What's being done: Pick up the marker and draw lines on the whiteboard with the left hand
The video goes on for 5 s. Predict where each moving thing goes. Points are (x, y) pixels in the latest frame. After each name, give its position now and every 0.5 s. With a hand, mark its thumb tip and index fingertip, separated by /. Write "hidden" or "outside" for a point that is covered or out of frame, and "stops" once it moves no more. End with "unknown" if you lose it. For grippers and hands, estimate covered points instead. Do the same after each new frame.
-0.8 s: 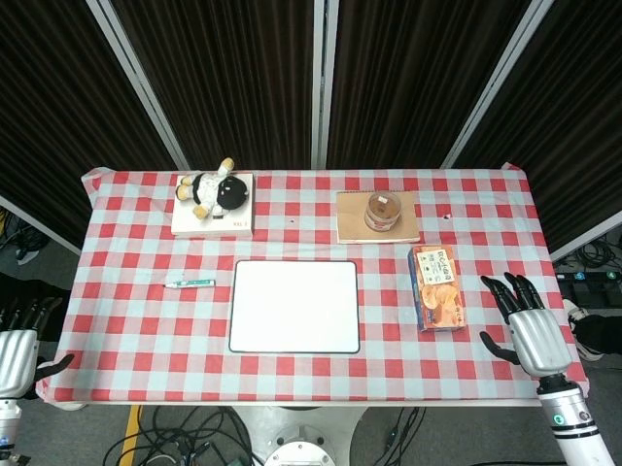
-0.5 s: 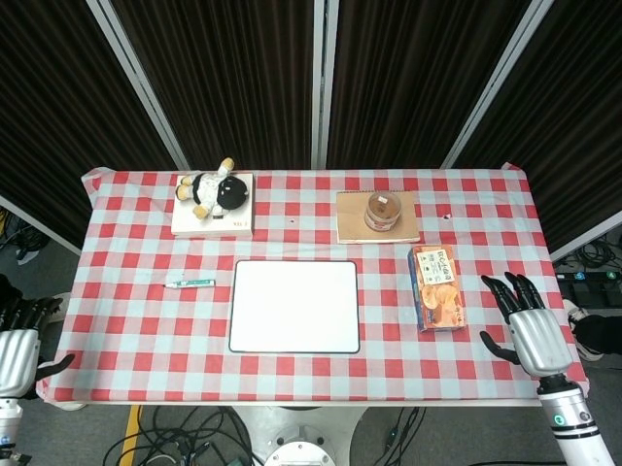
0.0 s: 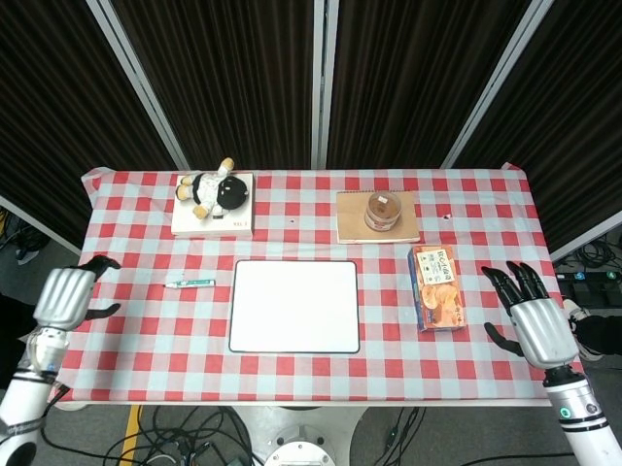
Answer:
green and white marker: (190, 283) (190, 283) (190, 283) (190, 283) (194, 283) (217, 285) (253, 287) (260, 295) (275, 299) (270, 302) (268, 305)
left robot hand: (120, 305)/(121, 266) (161, 296)/(167, 260) (188, 293)/(194, 263) (196, 293)/(202, 269) (201, 290)/(207, 272) (225, 288)/(227, 274) (262, 287)/(259, 277) (271, 296)/(267, 285) (286, 301)/(283, 290) (281, 304)/(278, 293) (279, 307)/(276, 296)
right robot hand: (487, 324)/(482, 268) (492, 320)/(487, 264) (497, 320)/(492, 263) (499, 321)/(496, 265) (500, 321)/(497, 265) (501, 323)/(498, 266) (501, 326)/(499, 269) stops

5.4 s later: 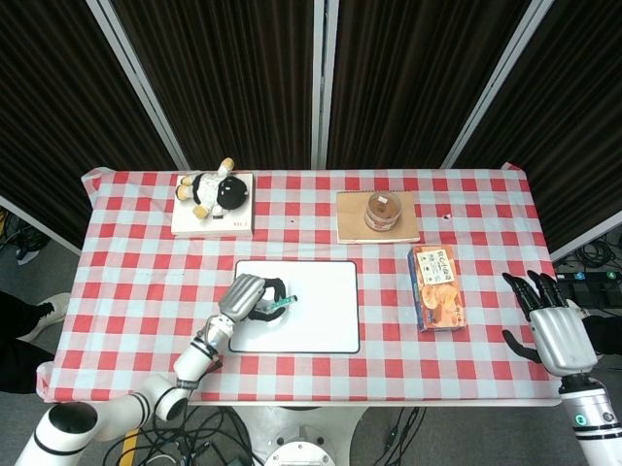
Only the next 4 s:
green and white marker: (274, 306) (293, 305) (281, 304) (265, 311) (283, 315) (295, 307) (250, 285) (182, 270) (185, 264)
left robot hand: (286, 309)/(282, 297) (303, 308)/(301, 296) (291, 307)/(288, 296) (275, 313)/(271, 302) (294, 317)/(290, 306) (306, 311)/(302, 299) (261, 289)/(260, 275) (186, 276)/(189, 252) (173, 269)/(173, 219)
right robot hand: (504, 331)/(502, 274) (513, 333)/(514, 275) (510, 332)/(510, 275) (504, 331)/(502, 275) (511, 333)/(511, 276) (521, 334)/(522, 276) (520, 333)/(521, 275) (516, 334)/(518, 277) (522, 334)/(526, 276)

